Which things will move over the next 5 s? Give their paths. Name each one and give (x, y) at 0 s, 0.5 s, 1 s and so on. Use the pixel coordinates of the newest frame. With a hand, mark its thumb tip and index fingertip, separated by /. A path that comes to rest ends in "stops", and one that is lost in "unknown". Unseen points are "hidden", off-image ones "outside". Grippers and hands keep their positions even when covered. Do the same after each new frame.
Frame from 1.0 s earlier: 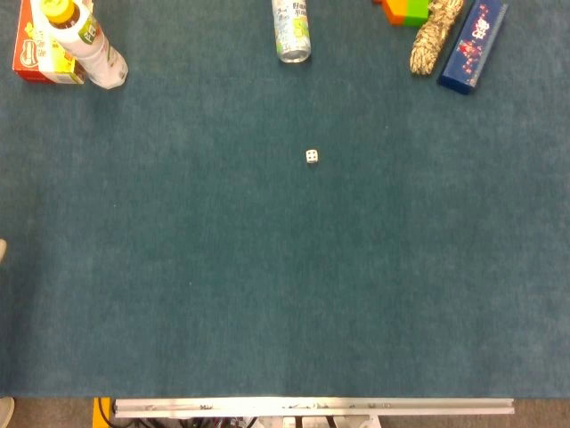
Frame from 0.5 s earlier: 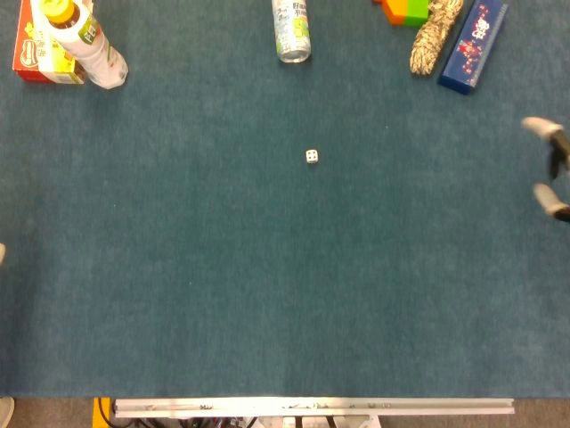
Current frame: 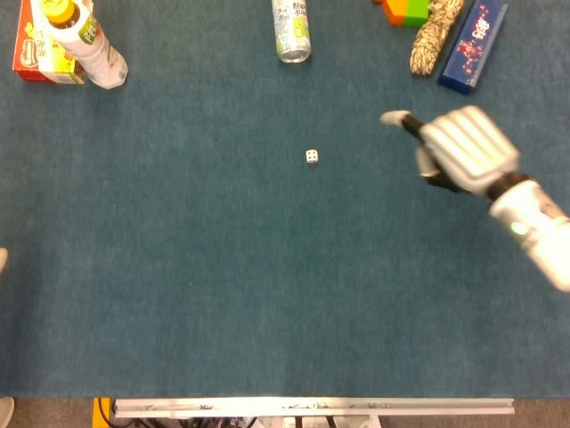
small white die: (312, 156) (312, 156) (312, 156) (312, 156) (313, 160) (322, 169) (322, 169) (330, 170) (337, 176) stops
right robot hand: (421, 149)/(383, 119) (354, 133)/(323, 114) (332, 138)/(312, 131) (327, 147)/(308, 142) (325, 158)/(308, 154) (335, 171)/(313, 166) (330, 169)/(311, 165) (342, 171)/(323, 167) (362, 167)/(339, 161) (452, 143)/(427, 108) outside

